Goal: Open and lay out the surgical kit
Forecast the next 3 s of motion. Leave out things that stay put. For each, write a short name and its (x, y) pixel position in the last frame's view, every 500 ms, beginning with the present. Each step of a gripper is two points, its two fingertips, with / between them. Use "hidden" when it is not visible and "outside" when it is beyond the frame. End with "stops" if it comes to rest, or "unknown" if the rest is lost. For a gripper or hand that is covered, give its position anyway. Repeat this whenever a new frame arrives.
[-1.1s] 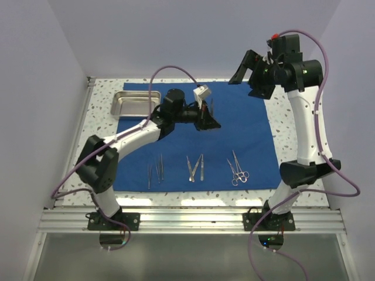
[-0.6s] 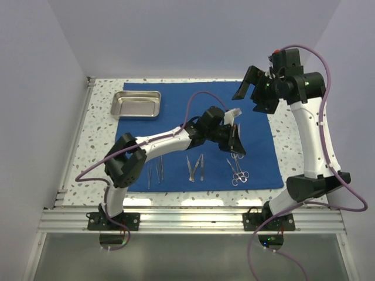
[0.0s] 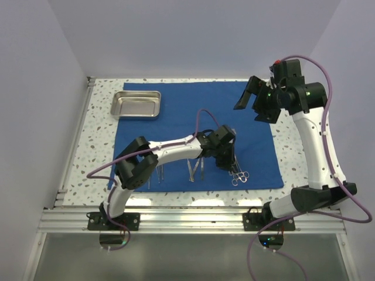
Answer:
small steel scissors: (234, 161) (239, 171) stops
robot's left gripper: (237, 172)/(237, 172) (240, 177)/(245, 177) (229, 170)/(243, 169) (164, 98)/(186, 99) (129, 114)/(154, 115) (128, 131)/(152, 132) (127, 131)/(152, 132)
robot's right gripper: (236, 107)/(255, 118) (235, 112)/(254, 122) (235, 111)/(254, 121) (242, 104)/(262, 111) (253, 119)/(274, 123) (253, 129)/(274, 133) (252, 128)/(273, 133)

